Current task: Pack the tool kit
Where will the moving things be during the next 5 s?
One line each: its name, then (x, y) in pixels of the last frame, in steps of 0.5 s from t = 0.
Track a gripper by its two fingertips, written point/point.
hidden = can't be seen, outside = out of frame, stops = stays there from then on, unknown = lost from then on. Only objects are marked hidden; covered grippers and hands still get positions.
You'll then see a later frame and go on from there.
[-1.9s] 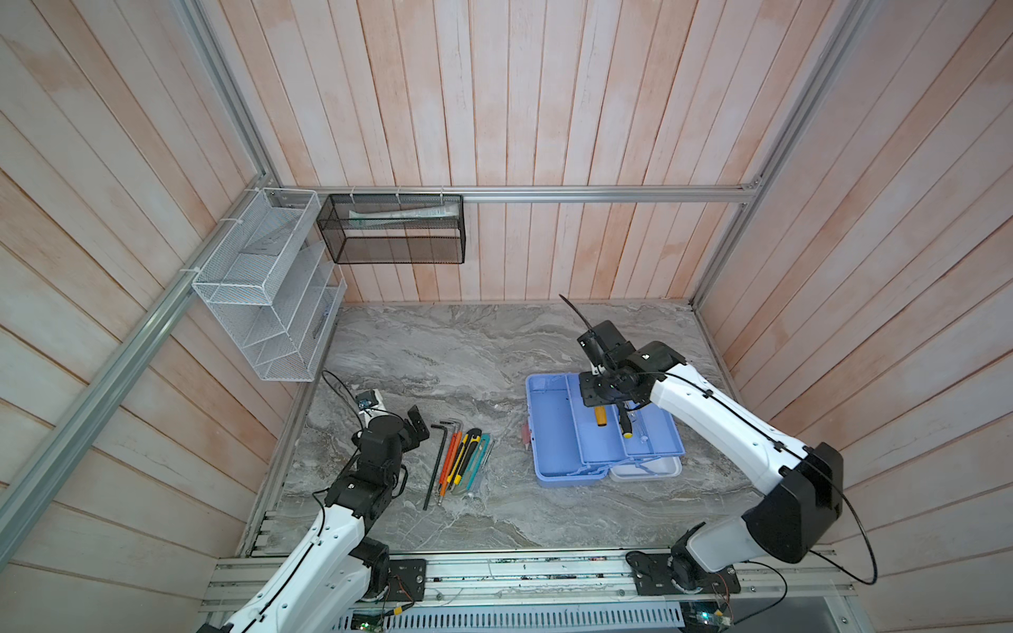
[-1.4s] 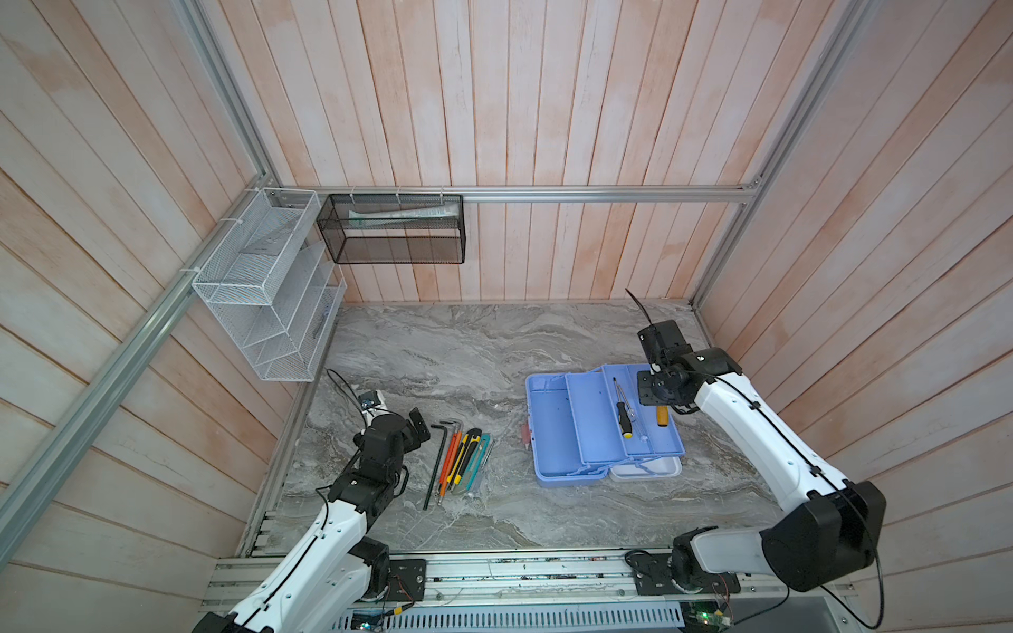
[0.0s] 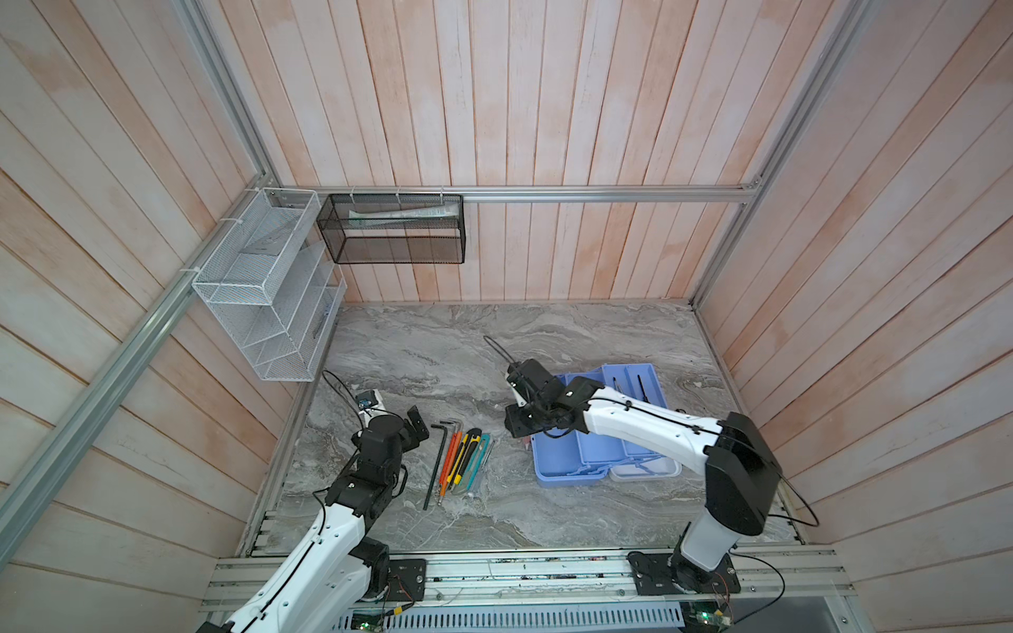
robot's right gripper: (506, 424)/(520, 420) (479, 473)/(493, 468) (472, 471)/(486, 467) (483, 478)/(496, 472) (487, 477)/(498, 473) (501, 468)/(504, 467) (509, 438)/(512, 437) (540, 404)/(543, 404) (624, 387)/(627, 387) (664, 403)/(666, 403) (658, 404)/(661, 404)

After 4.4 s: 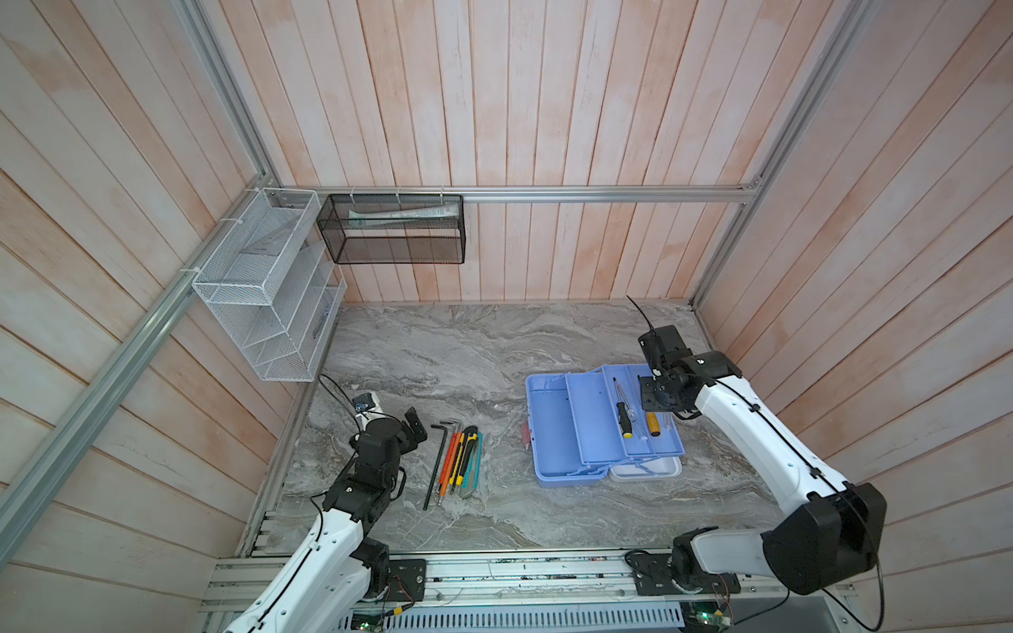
teal utility knife: (473, 464) (473, 464) (473, 464) (473, 464) (473, 464) (473, 464) (473, 464) (476, 462) (484, 457) (487, 453) (489, 449)
robot's right gripper: (662, 399)/(665, 399) (660, 405)/(663, 405) (655, 405)/(664, 404) (605, 377)/(616, 376) (494, 424)/(508, 419) (475, 459)/(490, 454) (474, 460)/(487, 455) (480, 456)/(493, 451) (492, 439)/(505, 433) (484, 449)/(501, 444) (483, 456)/(503, 451)

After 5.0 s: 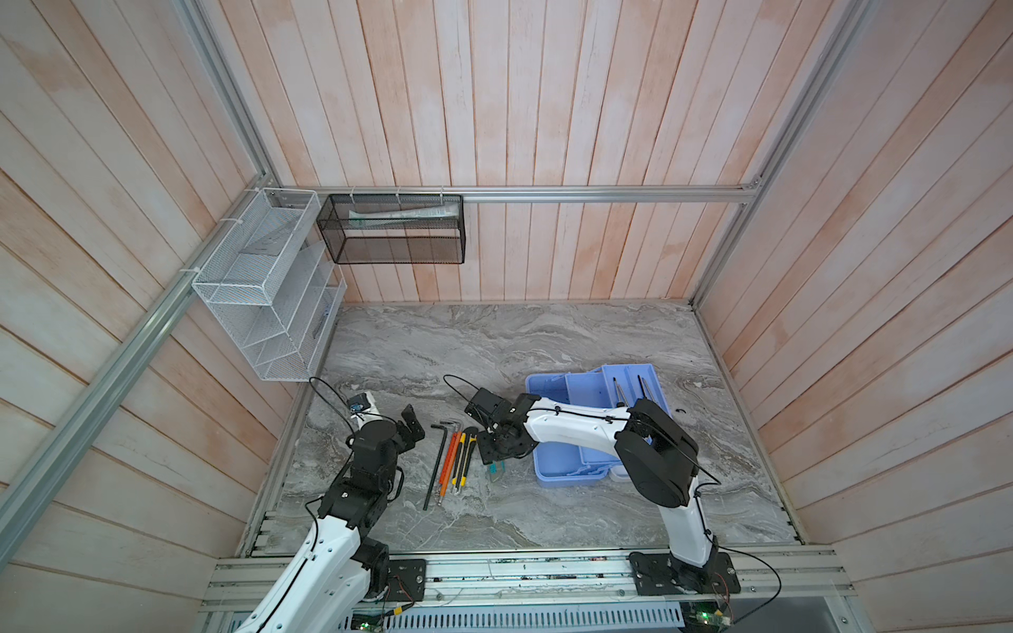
teal utility knife: (489, 449) (492, 448) (493, 446) (494, 445) (510, 424) (566, 415) (585, 421) stops
robot's right gripper: (483, 456)/(503, 451) (482, 454)/(499, 447) (487, 453)/(496, 449) (491, 450)/(499, 447) (502, 421)/(510, 418) (563, 400)/(572, 399) (583, 416)/(592, 415) (581, 412)/(595, 412) (540, 406)/(557, 404) (478, 456)/(493, 450) (464, 443)/(479, 437)

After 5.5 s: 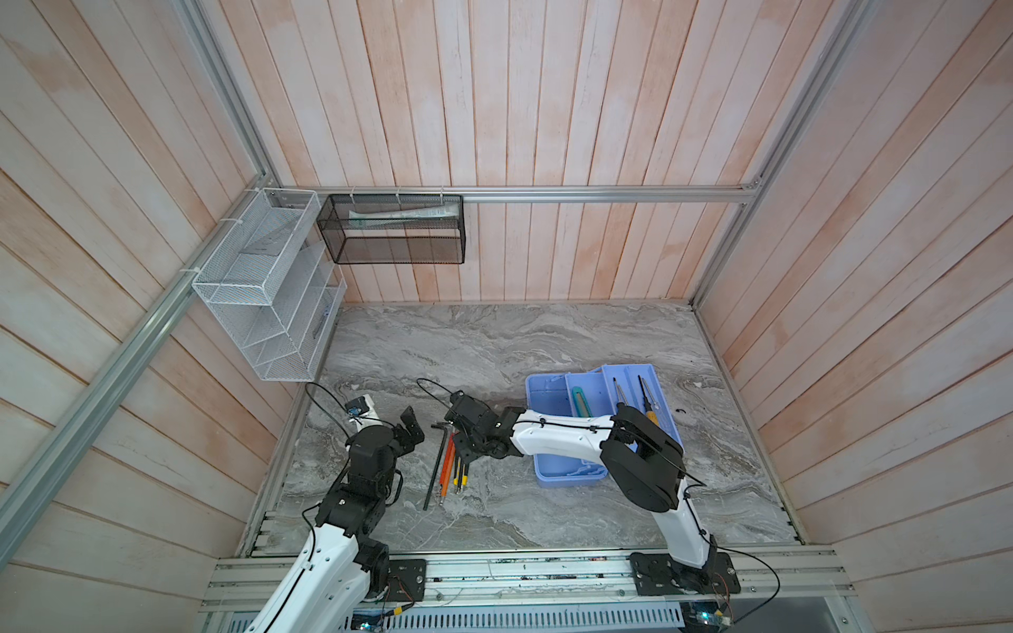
yellow and black utility knife: (464, 457) (486, 453) (488, 453) (486, 453) (483, 451) (480, 450) (483, 449) stops
robot's right gripper: (458, 446)/(473, 438) (489, 443)/(503, 434) (488, 444)/(504, 436) (482, 464)/(501, 456) (473, 450)/(492, 443) (466, 451)/(485, 442) (476, 452)/(496, 442) (474, 432)/(497, 425) (469, 442)/(492, 430) (468, 449)/(488, 436) (475, 448)/(486, 441)

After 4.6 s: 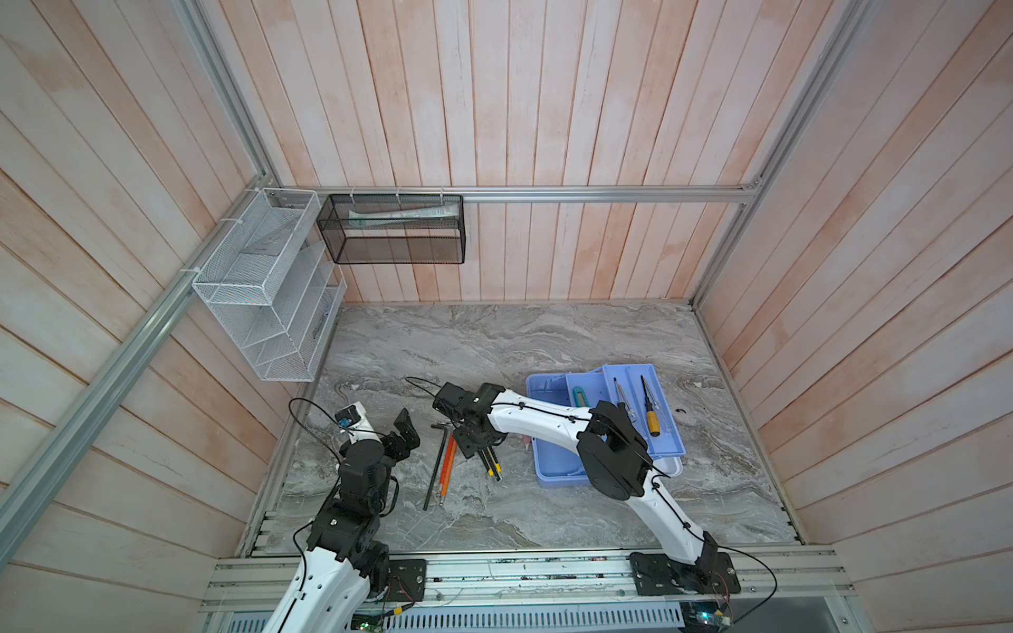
yellow and black utility knife: (486, 449) (491, 449) (497, 445) (495, 419) (519, 399) (553, 398) (575, 407) (597, 416) stops
robot's left gripper: (367, 428)/(405, 411) (367, 428)/(405, 411) (367, 428)/(406, 411) (368, 428)/(406, 412) (368, 428)/(406, 412) (368, 428)/(406, 412) (369, 428)/(407, 412) (369, 428)/(407, 412) (369, 428)/(407, 412) (369, 428)/(407, 412) (392, 432)/(427, 419)
robot's right gripper: (467, 448)/(487, 436) (475, 448)/(486, 441) (480, 442)/(490, 435) (474, 414)/(485, 407) (494, 388)/(505, 384) (555, 386)/(568, 384) (579, 397)/(592, 395) (586, 402)/(599, 400) (586, 402)/(603, 399) (580, 394)/(588, 393) (525, 402)/(534, 400)

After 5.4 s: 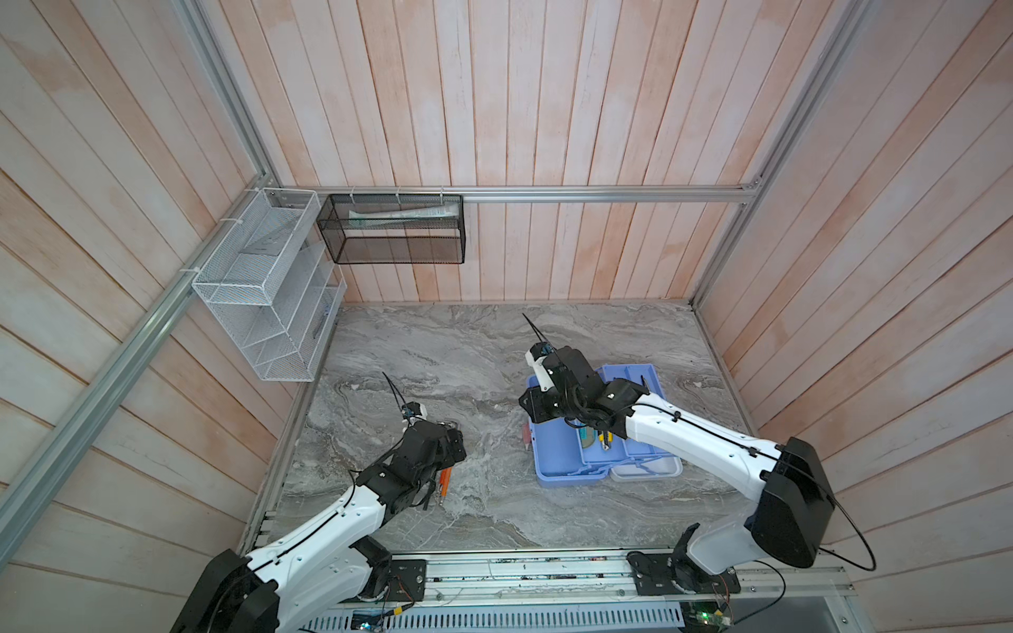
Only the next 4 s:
robot's left gripper: (426, 446)/(461, 435) (433, 465)/(468, 452) (434, 470)/(469, 457) (449, 467)/(484, 458) (423, 446)/(462, 432) (360, 444)/(398, 420) (367, 450)/(405, 428) (373, 450)/(411, 429) (377, 450)/(414, 430)
robot's right gripper: (520, 400)/(528, 398) (545, 391)/(554, 389) (547, 394)/(555, 393) (549, 396)/(558, 395) (529, 397)/(538, 394) (474, 432)/(483, 428) (453, 442)/(463, 437) stops

